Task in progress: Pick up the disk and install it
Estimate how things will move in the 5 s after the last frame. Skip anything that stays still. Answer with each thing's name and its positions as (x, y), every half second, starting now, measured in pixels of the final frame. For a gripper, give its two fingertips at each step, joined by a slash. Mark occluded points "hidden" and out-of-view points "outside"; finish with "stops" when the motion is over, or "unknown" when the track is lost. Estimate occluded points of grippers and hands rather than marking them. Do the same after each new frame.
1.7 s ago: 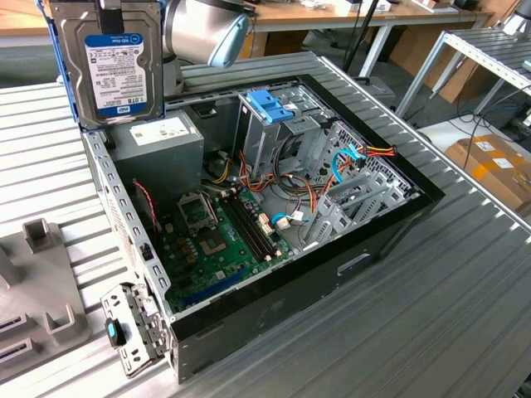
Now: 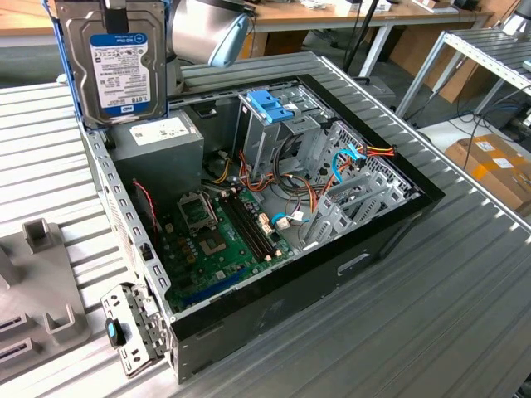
hard disk in blue caddy: (115, 62) (120, 62) (125, 62) (130, 62) (134, 61) (137, 61) (140, 60) (149, 59) (165, 57) (179, 56) (196, 54)
gripper: (111, 21)/(118, 32) (116, 21)/(123, 32) (125, 20)/(133, 31) (128, 20)/(135, 31) (129, 20)/(137, 31) (130, 20)/(137, 31) (132, 20)/(139, 31) (148, 19)/(155, 29) (165, 18)/(174, 28) (178, 17)/(186, 27) (192, 16)/(201, 26)

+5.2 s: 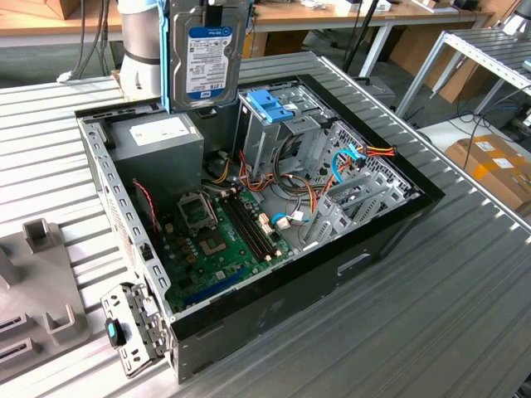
hard disk in blue caddy: (203, 53) (212, 52) (223, 51) (238, 49) (252, 48) (265, 46) (278, 45) (290, 43) stops
gripper: (200, 15)/(209, 25) (211, 15)/(220, 24) (222, 14)/(231, 23) (235, 13)/(245, 22) (254, 12)/(264, 20) (272, 11)/(282, 19) (287, 10)/(297, 18) (297, 10)/(307, 18) stops

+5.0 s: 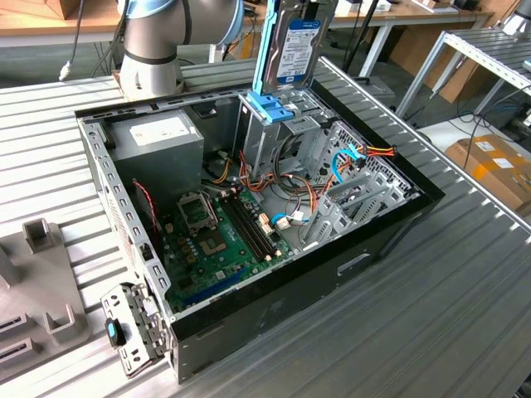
hard disk in blue caddy: (293, 43) (296, 45) (299, 47) (299, 48) (300, 48) (301, 50) (305, 52) (307, 53) (309, 53) (312, 53) (315, 54)
gripper: (297, 9)/(307, 17) (300, 12)/(310, 20) (303, 14)/(313, 22) (303, 14)/(314, 22) (304, 14)/(314, 22) (304, 15)/(315, 23) (309, 18)/(319, 26) (312, 21)/(323, 29) (313, 17)/(324, 25) (315, 15)/(326, 23) (320, 17)/(331, 25)

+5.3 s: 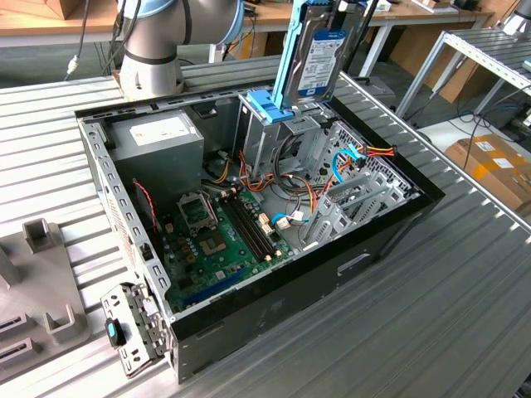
hard disk in blue caddy: (316, 54) (321, 58) (326, 62) (328, 64) (330, 66) (330, 66) (333, 68) (337, 72) (344, 78) (351, 84) (361, 93)
gripper: (322, 19)/(334, 27) (328, 23)/(340, 32) (333, 27)/(345, 36) (337, 30)/(349, 39) (337, 30)/(349, 39) (337, 30)/(349, 39) (338, 31)/(351, 40) (343, 34)/(356, 44) (347, 37)/(360, 47) (361, 48)/(375, 58) (371, 56)/(386, 67)

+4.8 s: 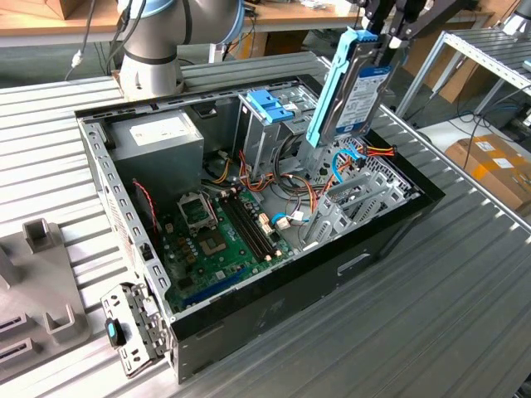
hard disk in blue caddy: (356, 89) (368, 99) (379, 109) (389, 120) (387, 125) (385, 130) (386, 132) (386, 134) (385, 135) stops
gripper: (367, 53)/(381, 63) (378, 61)/(393, 72) (395, 73)/(410, 85) (405, 81)/(422, 94) (402, 88)/(418, 101) (400, 94)/(416, 106) (402, 95)/(417, 107) (400, 99)/(415, 111) stops

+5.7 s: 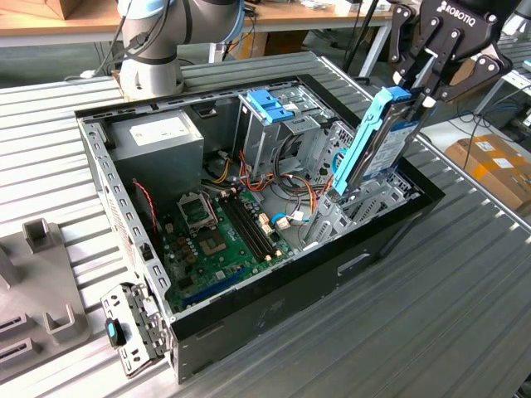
hard disk in blue caddy: (382, 140) (381, 142) (380, 144) (379, 145) (379, 146) (378, 147) (377, 149) (377, 149) (377, 149) (375, 152) (373, 155)
gripper: (397, 104)/(412, 116) (395, 107)/(410, 119) (395, 107)/(410, 119) (394, 110)/(408, 122) (393, 111)/(408, 123) (392, 114)/(406, 126) (391, 114)/(406, 126) (392, 114)/(406, 126) (392, 114)/(407, 126) (390, 118)/(404, 130) (387, 124)/(400, 136)

